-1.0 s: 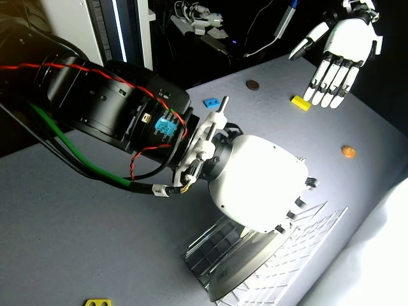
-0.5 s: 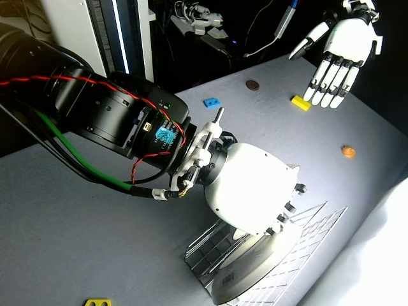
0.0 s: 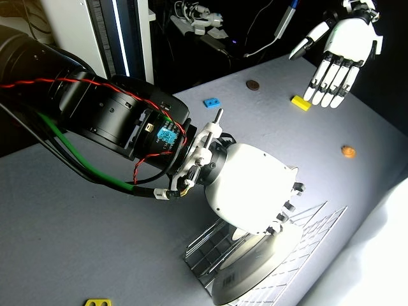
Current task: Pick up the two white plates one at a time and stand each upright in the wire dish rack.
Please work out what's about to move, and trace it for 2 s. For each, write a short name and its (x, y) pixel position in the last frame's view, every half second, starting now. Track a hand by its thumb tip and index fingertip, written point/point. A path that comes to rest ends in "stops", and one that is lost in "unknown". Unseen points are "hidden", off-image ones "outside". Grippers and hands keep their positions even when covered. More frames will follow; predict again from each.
white plate: (257, 264) (257, 269) stops
left robot hand: (266, 218)/(290, 206) (265, 210)/(302, 204) (268, 200)/(315, 202) (280, 182)/(332, 188) (296, 152)/(354, 157)
right robot hand: (290, 59)/(306, 100) (289, 58)/(305, 99) (288, 57)/(303, 98) (282, 53)/(296, 94) (271, 45)/(283, 86)

